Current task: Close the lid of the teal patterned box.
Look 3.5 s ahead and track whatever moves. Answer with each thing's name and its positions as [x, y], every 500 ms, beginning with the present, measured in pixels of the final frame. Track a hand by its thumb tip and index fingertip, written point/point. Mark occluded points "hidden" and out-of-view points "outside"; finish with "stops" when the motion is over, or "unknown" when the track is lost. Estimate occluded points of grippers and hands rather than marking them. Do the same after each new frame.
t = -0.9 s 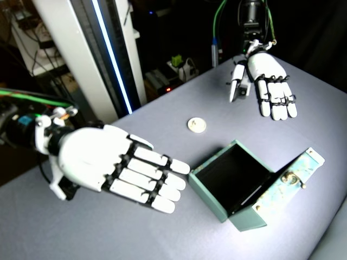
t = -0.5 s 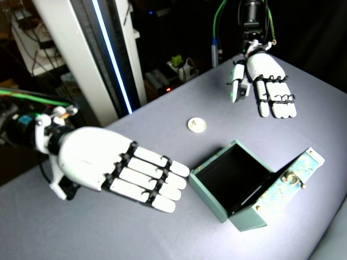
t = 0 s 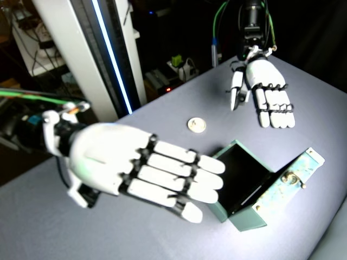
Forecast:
teal patterned box: [253, 184] [253, 184] [253, 184] [251, 183] [244, 177] [239, 175] [237, 175] [235, 176]
left robot hand: [172, 153]/[223, 168] [214, 160]/[278, 193] [236, 174]/[296, 217] [245, 177]/[291, 223] [232, 155]/[271, 189] [214, 135]/[252, 160] [190, 117]/[234, 136] [166, 100]/[216, 113]
right robot hand: [233, 109]/[265, 126] [228, 118]/[259, 139] [226, 128]/[253, 151] [225, 132]/[250, 156] [226, 130]/[250, 153] [228, 124]/[250, 144] [229, 112]/[246, 128] [230, 100]/[243, 112]

